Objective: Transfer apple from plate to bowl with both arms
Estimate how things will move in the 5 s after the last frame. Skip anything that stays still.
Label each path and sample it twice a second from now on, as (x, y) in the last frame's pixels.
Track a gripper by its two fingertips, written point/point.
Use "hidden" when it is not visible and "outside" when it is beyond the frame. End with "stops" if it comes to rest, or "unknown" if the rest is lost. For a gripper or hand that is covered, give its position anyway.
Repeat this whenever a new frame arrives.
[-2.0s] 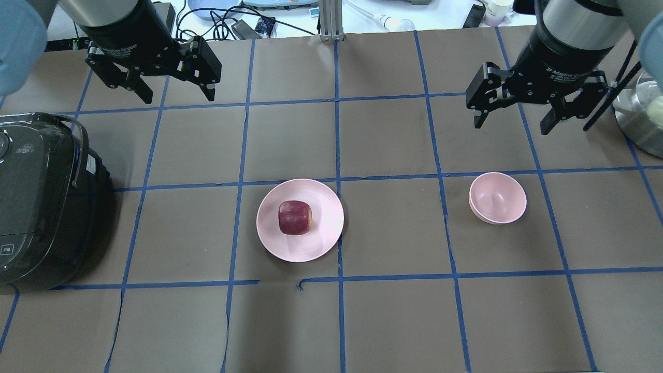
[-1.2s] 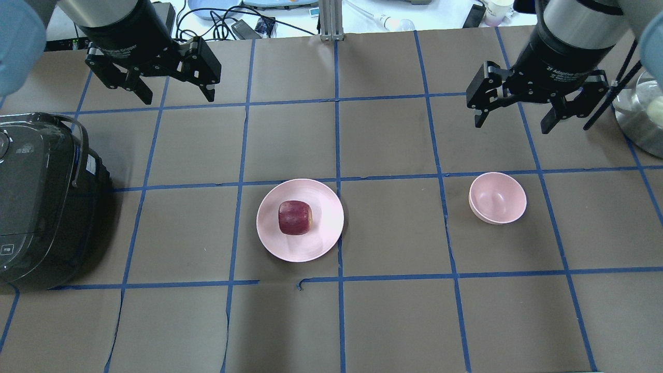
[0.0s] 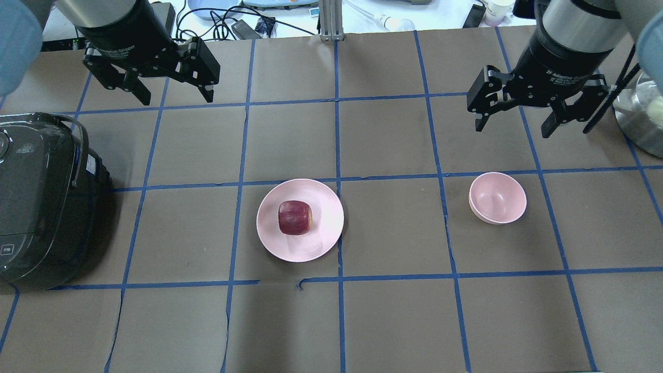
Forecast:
dark red apple: (295, 218) (295, 218) (295, 218) (295, 218) (295, 218) (295, 218) (295, 218) (295, 218) (296, 219) (296, 201) (290, 176)
robot's left gripper: (151, 101)/(209, 98) (152, 101)/(209, 98) (152, 103)/(209, 100) (151, 103)/(209, 100) (151, 104)/(209, 101) (191, 138)/(243, 134) (256, 192)/(299, 187) (272, 209)/(311, 205) (280, 218)/(316, 215) (284, 205)/(313, 203) (274, 173)/(305, 169)
robot's right gripper: (480, 126)/(540, 132) (480, 127)/(540, 133) (480, 127)/(540, 133) (479, 128)/(539, 134) (479, 128)/(538, 134) (490, 128)/(547, 131) (534, 139)/(581, 139) (524, 167)/(561, 167) (507, 187)/(540, 188) (512, 194)/(525, 195) (516, 184)/(518, 185)

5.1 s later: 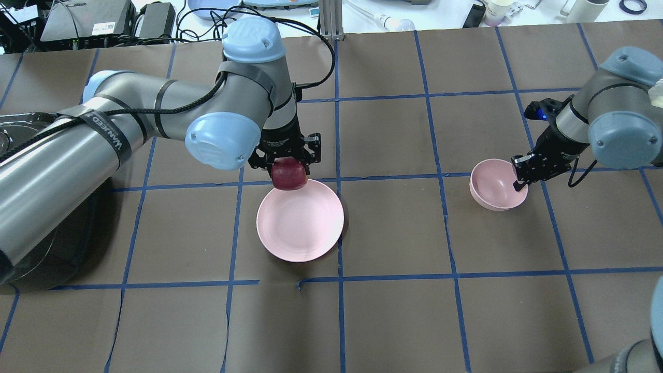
dark red apple: (289, 173) (292, 170) (294, 167) (298, 164) (337, 172) (385, 190) (400, 201) stops
small pink bowl: (498, 184) (464, 190) (429, 196) (398, 201) stops
robot's left gripper: (273, 170)/(305, 167) (271, 164)/(303, 160) (272, 165)/(304, 161) (284, 167)/(316, 159) (325, 174)/(354, 161) (375, 197)/(403, 183) (384, 210)/(410, 196) (381, 209)/(414, 193) (363, 182)/(402, 166) (311, 167)/(359, 157) (222, 153)/(278, 151)
robot's right gripper: (512, 182)/(514, 182) (451, 173)/(453, 173) (422, 191)/(423, 191) (418, 198)/(426, 198) (436, 163)/(472, 162) (496, 141)/(539, 140) (510, 138)/(556, 137) (512, 136)/(559, 134) (520, 115)/(570, 113) (508, 100)/(564, 100) (473, 104)/(529, 105)

